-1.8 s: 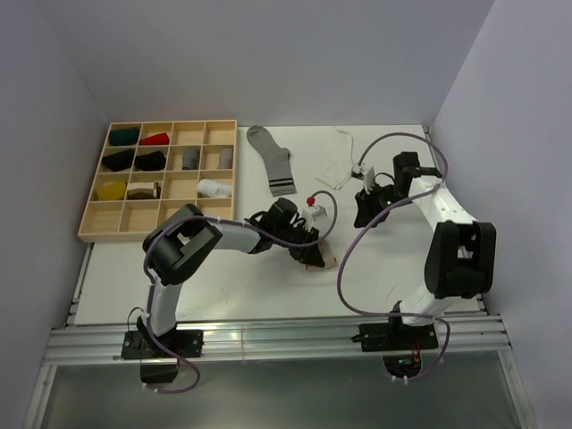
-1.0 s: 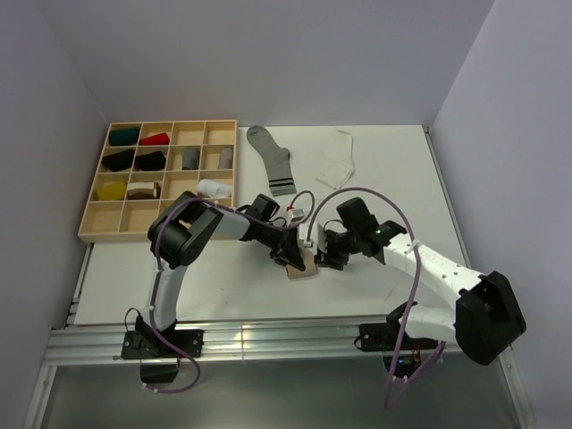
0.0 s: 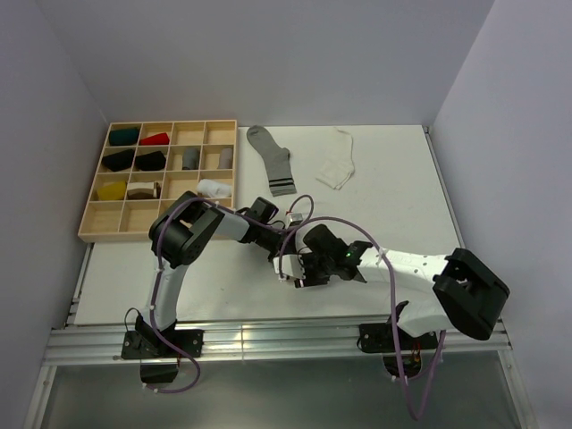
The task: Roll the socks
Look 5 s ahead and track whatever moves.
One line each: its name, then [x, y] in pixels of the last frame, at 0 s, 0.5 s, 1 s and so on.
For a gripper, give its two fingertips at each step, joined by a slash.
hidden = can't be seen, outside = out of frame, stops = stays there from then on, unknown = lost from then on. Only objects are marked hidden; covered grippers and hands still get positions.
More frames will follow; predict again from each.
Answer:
beige sock with red trim: [294, 269] [293, 268] [291, 267] [290, 268] [298, 253] [302, 256] [304, 256] [304, 256] [305, 256] hidden hidden
robot's left gripper: [300, 275]/[302, 273] [294, 272]/[299, 269] [282, 253]/[288, 251] [258, 229]/[260, 228] [256, 237]/[265, 240] [277, 247]/[293, 263] [288, 249]/[303, 274] [294, 256]/[305, 280] [296, 257]/[304, 275] [299, 259]/[304, 269] [302, 257]/[309, 270]
robot's right gripper: [305, 280]/[303, 268] [301, 274]/[300, 269] [300, 272]/[299, 267] [299, 274]/[297, 269] [302, 257]/[301, 254] [305, 262]/[304, 259] [305, 264]/[305, 262] stops

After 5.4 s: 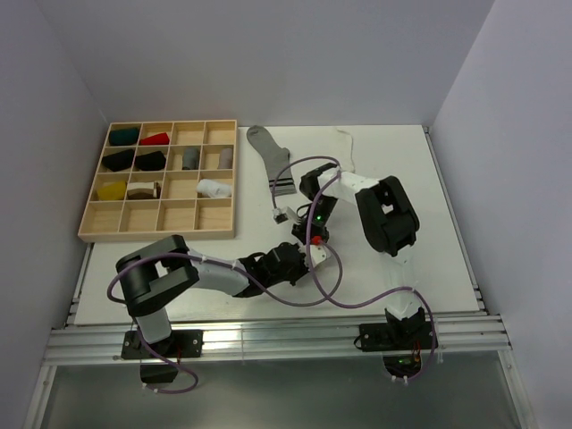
robot's left gripper: [308, 263]/[308, 263] [309, 261]/[309, 262] [312, 260]/[312, 261] [315, 259]/[315, 260] [317, 261]/[317, 261] [319, 264]/[319, 265] [319, 265]/[319, 265] [318, 264]/[318, 265] [305, 258]/[309, 259] [276, 233]/[284, 237] [272, 243]/[287, 256]
robot's right gripper: [311, 263]/[311, 261] [315, 252]/[316, 245] [336, 232]/[340, 224] [340, 244]/[344, 230] [327, 266]/[329, 249] [322, 267]/[323, 249] [322, 269]/[322, 254] [321, 264]/[321, 258] [316, 264]/[316, 258] [315, 262]/[315, 257] [312, 261]/[312, 255]

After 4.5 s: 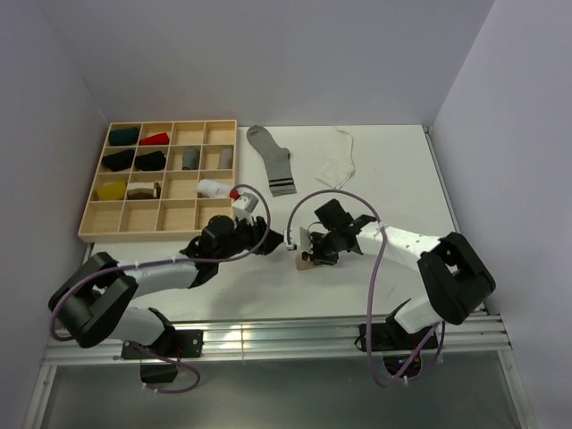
robot's left gripper: [276, 233]/[284, 237] [272, 244]/[287, 256] [291, 251]/[304, 272] [300, 253]/[310, 275] [309, 254]/[317, 277] [313, 257]/[319, 275] [319, 262]/[322, 271] [324, 262]/[326, 270] [329, 261]/[331, 269] [331, 260]/[333, 269] [317, 254]/[320, 262]
robot's right gripper: [315, 262]/[315, 257] [312, 261]/[312, 255] [312, 261]/[312, 256] [313, 263]/[313, 259] [314, 266]/[314, 262] [319, 270]/[319, 266] [324, 270]/[323, 266] [329, 268]/[328, 264] [333, 261]/[335, 245] [340, 239]/[347, 225] [368, 210]/[383, 200]

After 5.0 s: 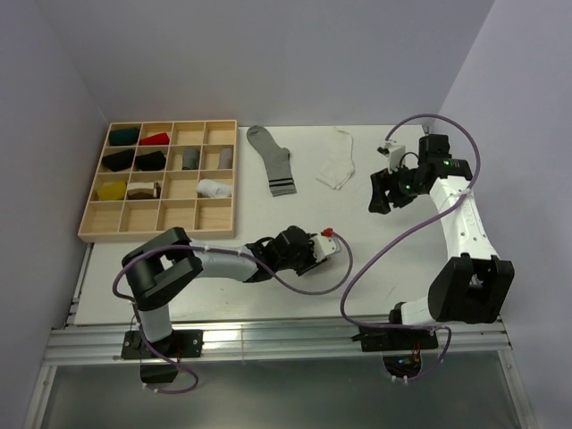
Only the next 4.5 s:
beige sock with red trim: hidden [259, 172] hidden hidden hidden hidden [183, 188] stops
robot's left gripper: [315, 253]/[319, 260] [272, 189]/[279, 194] [185, 163]/[194, 162] [166, 178]/[173, 177] [174, 190]/[182, 190] [179, 190]/[186, 189] [181, 189]/[188, 187] [179, 190]/[191, 187] [176, 193]/[190, 188] [171, 190]/[186, 185]

